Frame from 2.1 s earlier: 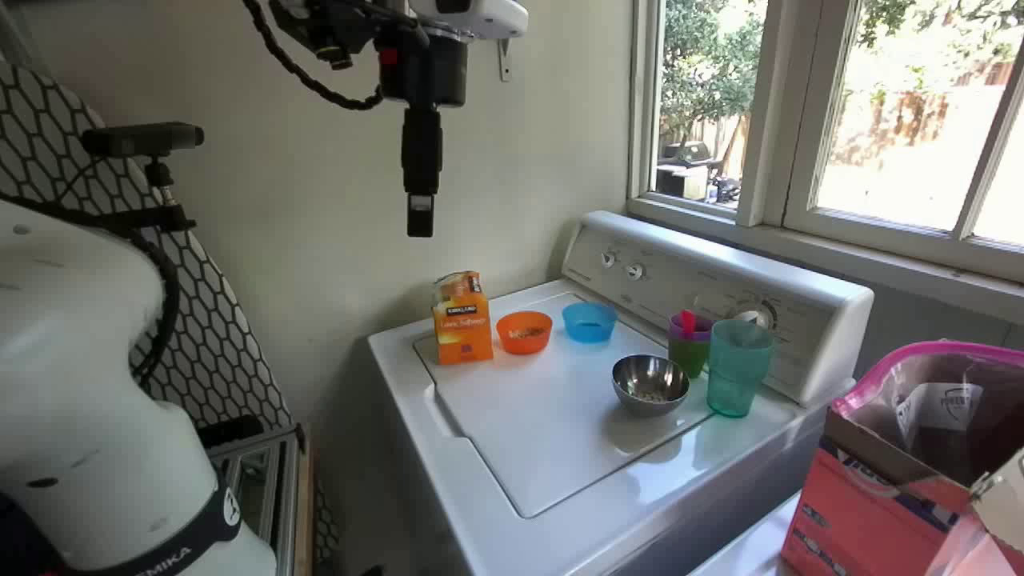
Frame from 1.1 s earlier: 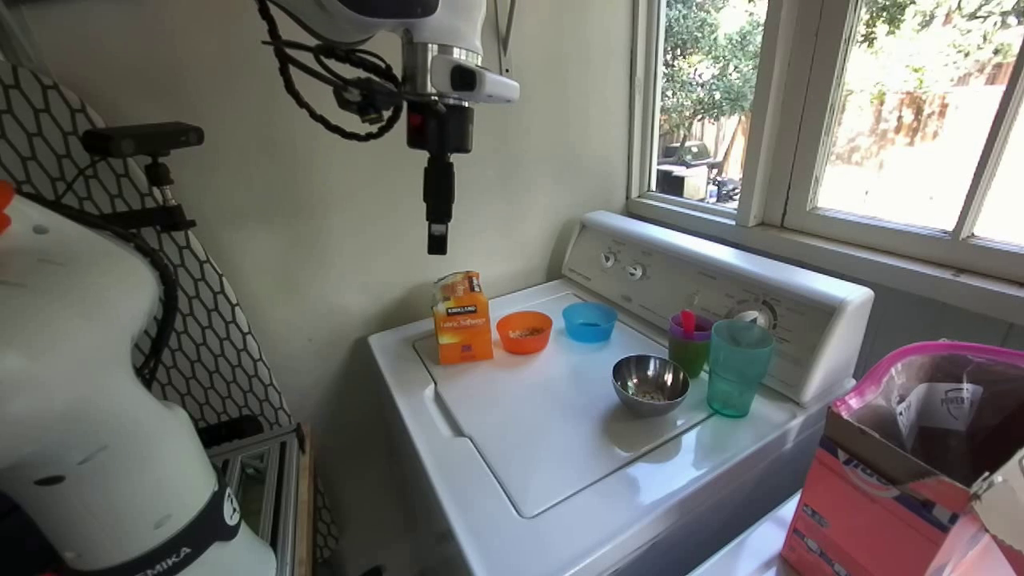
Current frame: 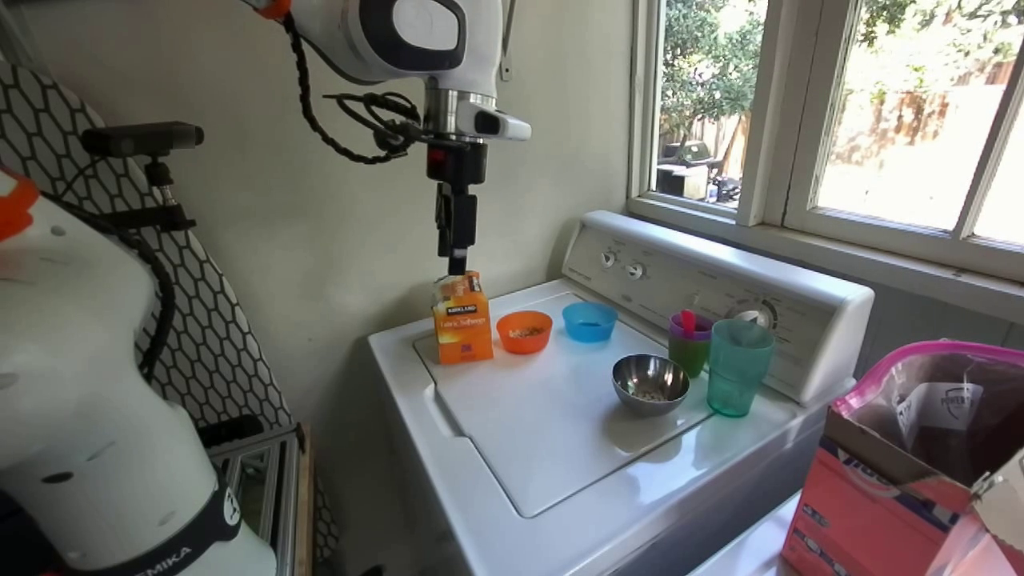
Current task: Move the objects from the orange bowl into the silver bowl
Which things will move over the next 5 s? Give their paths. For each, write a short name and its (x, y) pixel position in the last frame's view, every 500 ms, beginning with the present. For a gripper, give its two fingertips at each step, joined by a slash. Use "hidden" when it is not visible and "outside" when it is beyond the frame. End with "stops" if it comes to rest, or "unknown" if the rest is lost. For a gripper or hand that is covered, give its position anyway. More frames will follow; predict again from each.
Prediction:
gripper: (457, 276)/(446, 259) (483, 284)/(465, 267) (504, 299)/(486, 280) (512, 307)/(495, 288) (512, 307)/(496, 287) (516, 317)/(500, 296) (525, 332)/(515, 308) (527, 344)/(518, 320) (530, 351)/(520, 329) (532, 353)/(521, 331) (531, 355)/(522, 337)

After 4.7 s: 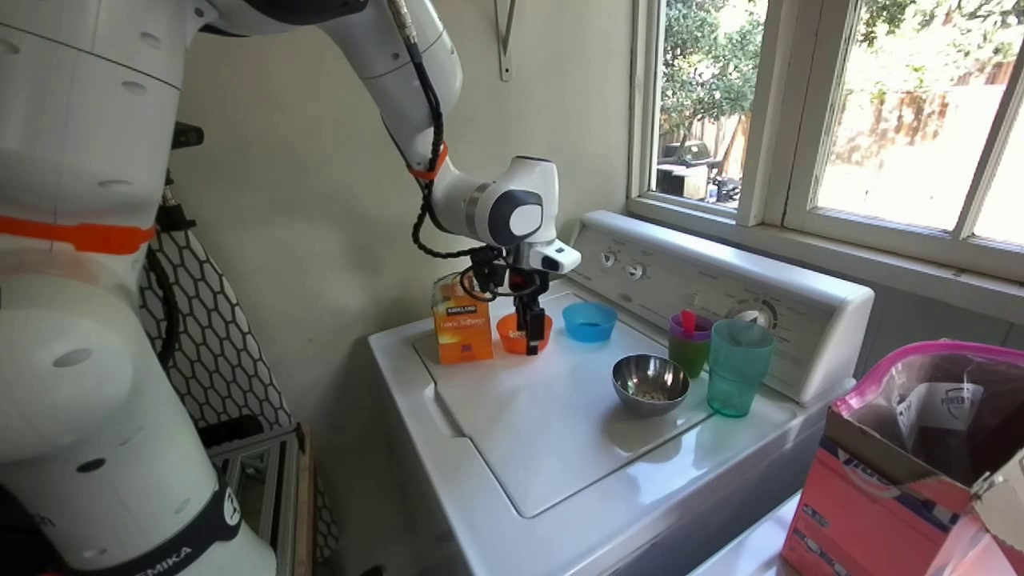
orange bowl: (525, 333) (524, 334) (523, 334) (533, 334) (559, 334) (571, 324) (573, 317) (576, 311) (603, 315) (632, 324) (656, 352)
small beige cereal pieces: (525, 334) (524, 336) (523, 337) (533, 337) (559, 339) (571, 331) (573, 324) (576, 319) (603, 323) (632, 332) (656, 360)
gripper: (532, 354)/(522, 332) (529, 357)/(523, 344) (529, 354)/(528, 351) (533, 349)/(532, 347) (568, 343)/(567, 341) (576, 336)/(575, 334) (578, 325)/(578, 323) (576, 323)/(576, 321) (587, 323)/(587, 321) (637, 337)/(636, 335) (663, 363)/(662, 361)

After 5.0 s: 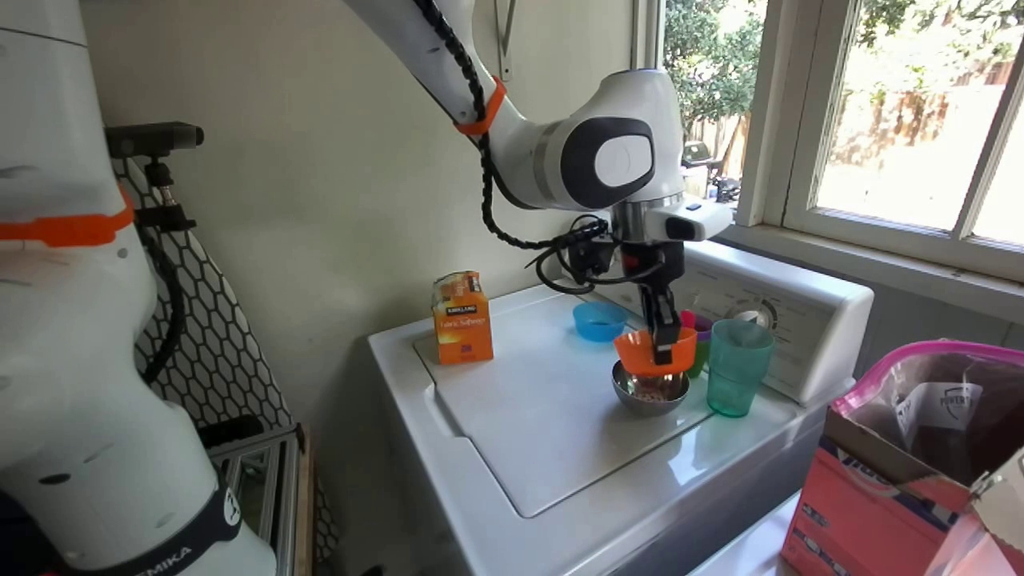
gripper: (663, 363)/(662, 361) (679, 366)/(677, 364) (697, 356)/(695, 355) (690, 354)/(688, 353) (683, 349)/(680, 348) (685, 347)/(683, 346) (685, 341)/(683, 342) (675, 336)/(673, 337) (668, 339)/(666, 340) (667, 336)/(666, 338) (645, 321)/(644, 323)

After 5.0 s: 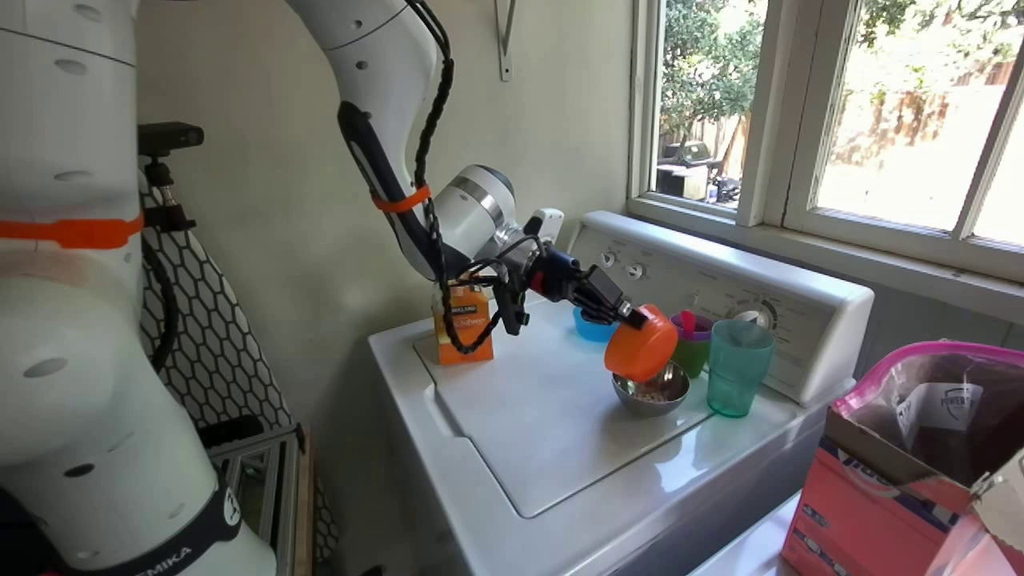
orange bowl: (642, 344) (649, 341) (656, 337) (658, 340) (657, 335) (656, 327) (656, 321) (656, 317) (654, 326) stops
small beige cereal pieces: (638, 365) (644, 367) (649, 369) (647, 380) (644, 389) stops
gripper: (645, 321)/(644, 323) (643, 316)/(642, 318) (656, 307)/(656, 310) (658, 310)/(658, 313) (650, 301)/(651, 305) (651, 293)/(652, 297) (649, 285)/(650, 288) (648, 280)/(649, 284) (649, 290)/(649, 294) (660, 305)/(659, 308) (667, 321)/(665, 323)

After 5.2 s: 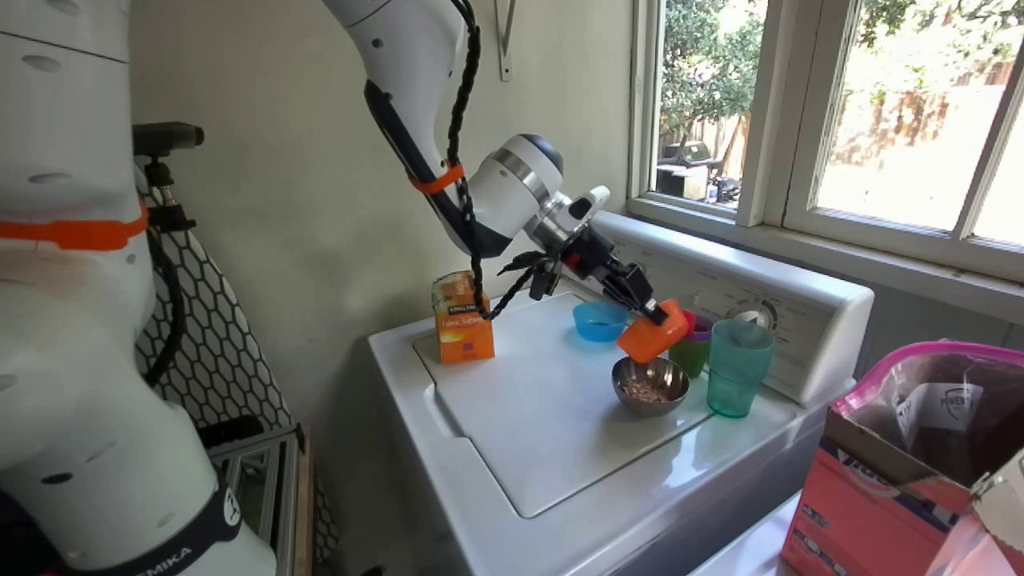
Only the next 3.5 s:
orange bowl: (653, 331) (599, 333) (545, 335) (521, 335) (524, 341) (526, 345) stops
gripper: (665, 319)/(664, 320) (634, 306)/(632, 306) (561, 335)/(559, 334) (538, 341)/(536, 339) (538, 355)/(536, 353) (542, 358)/(541, 356) (550, 359)/(542, 344) (541, 348)/(517, 323)

